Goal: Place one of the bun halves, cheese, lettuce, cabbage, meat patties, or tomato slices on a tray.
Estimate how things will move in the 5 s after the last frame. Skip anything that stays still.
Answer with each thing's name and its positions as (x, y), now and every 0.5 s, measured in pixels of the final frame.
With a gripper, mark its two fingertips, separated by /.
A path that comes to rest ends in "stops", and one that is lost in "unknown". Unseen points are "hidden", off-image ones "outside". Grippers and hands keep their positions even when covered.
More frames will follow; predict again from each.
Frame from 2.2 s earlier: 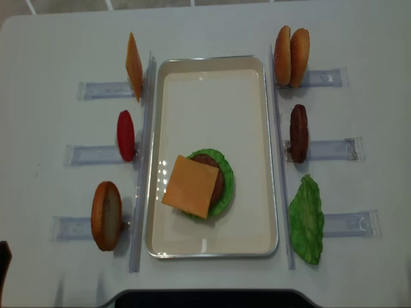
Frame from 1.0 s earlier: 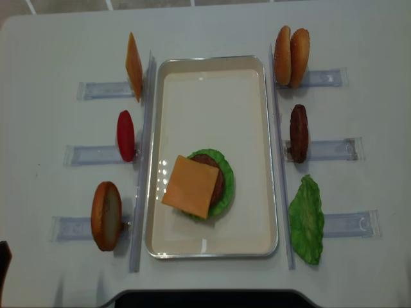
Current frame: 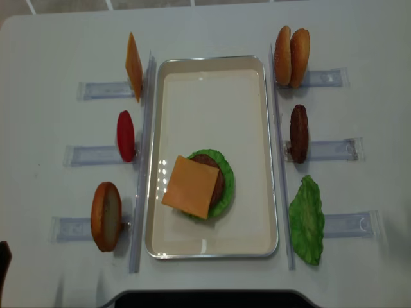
right gripper: outside (387, 100)/(410, 108) (371, 47)/(408, 53) (355, 16)/(396, 22) (324, 21)/(363, 30) (272, 26)/(311, 35) (256, 29)/(294, 36) (257, 39)/(294, 42) (259, 48)/(294, 49) (260, 54)/(292, 52) (267, 52)/(291, 50)

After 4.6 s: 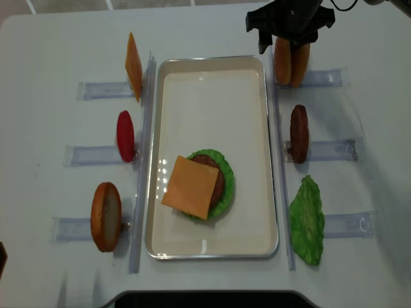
sesame top bun half: (283, 56) (282, 55) (282, 54) (283, 54) (280, 50) (274, 43) (268, 36) (228, 101) (195, 145) (189, 166) (189, 176)
right gripper: (261, 53)/(292, 52) (269, 51)/(291, 50) (275, 49)/(290, 48) (278, 48)/(290, 47) (276, 44)/(287, 42) (271, 34)/(283, 33) (266, 25)/(278, 24) (230, 86)/(242, 87) (200, 131)/(212, 132) (193, 153)/(205, 153) (192, 163)/(205, 162)

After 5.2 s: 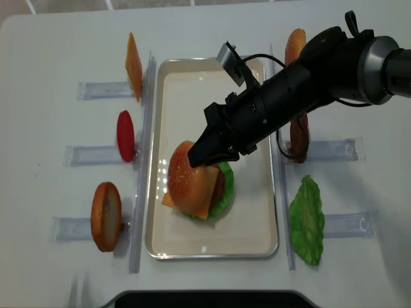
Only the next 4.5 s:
sesame top bun half: (188, 176) (189, 178) (196, 181) stops
right gripper: (191, 163)/(204, 162) (194, 163)/(207, 163) (208, 153)/(226, 153) (256, 102)/(279, 107) (373, 78)/(379, 99) outside outside outside outside outside

